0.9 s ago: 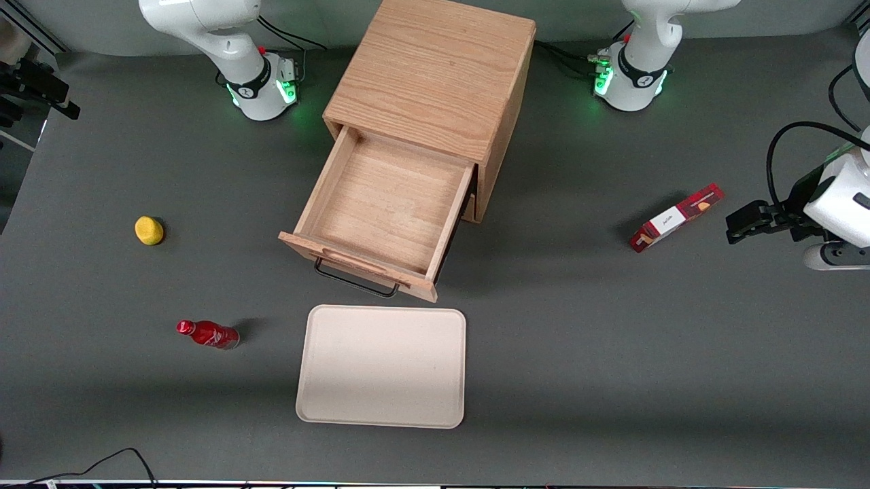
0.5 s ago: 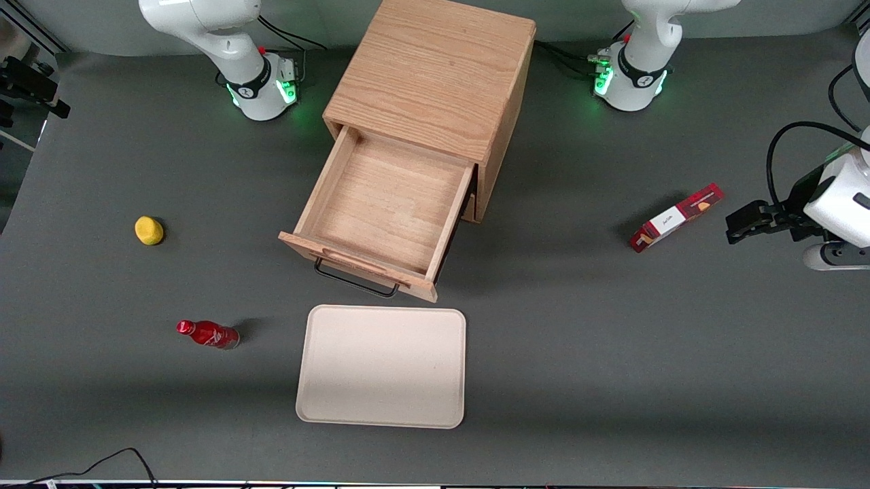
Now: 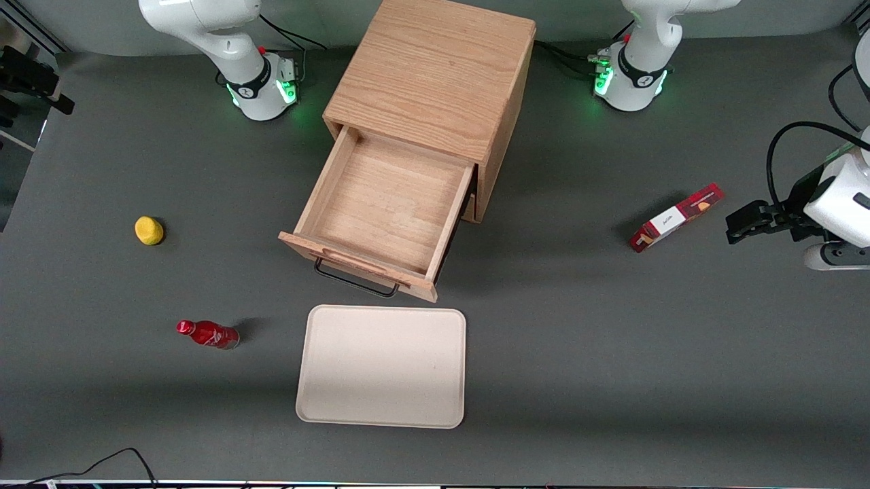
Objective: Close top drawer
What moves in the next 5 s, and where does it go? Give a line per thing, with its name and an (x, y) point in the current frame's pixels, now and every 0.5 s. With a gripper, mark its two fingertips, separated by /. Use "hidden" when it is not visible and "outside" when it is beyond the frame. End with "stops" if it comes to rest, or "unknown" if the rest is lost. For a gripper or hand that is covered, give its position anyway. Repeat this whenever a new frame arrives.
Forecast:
wooden top drawer: (383, 209) (383, 209) (383, 209) (383, 209) (383, 209) (383, 209) (383, 209) (384, 208) (388, 200) (395, 183) (406, 157)
gripper: (23, 115)/(73, 112) (65, 188)/(122, 164) (198, 280)/(246, 241) (270, 307)/(295, 260) (305, 320)/(323, 275) (315, 324)/(336, 282) (326, 317)/(345, 278) (333, 311)/(351, 273) (342, 305)/(360, 266) (356, 286)/(372, 247) (375, 256)/(390, 217)

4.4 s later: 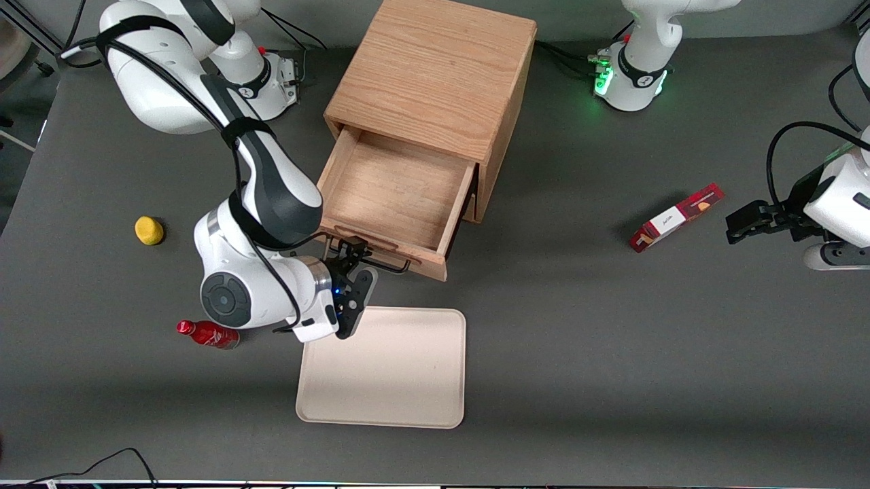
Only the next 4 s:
wooden top drawer: (393, 189) (404, 163) (414, 138) (425, 113) stops
gripper: (353, 292)/(369, 253) (371, 262)/(386, 223) (387, 238)/(401, 199) (391, 212)/(406, 174) (397, 205)/(412, 167) (399, 204)/(414, 166) (394, 194)/(409, 152) (313, 121)/(356, 84) (82, 122)/(136, 127)

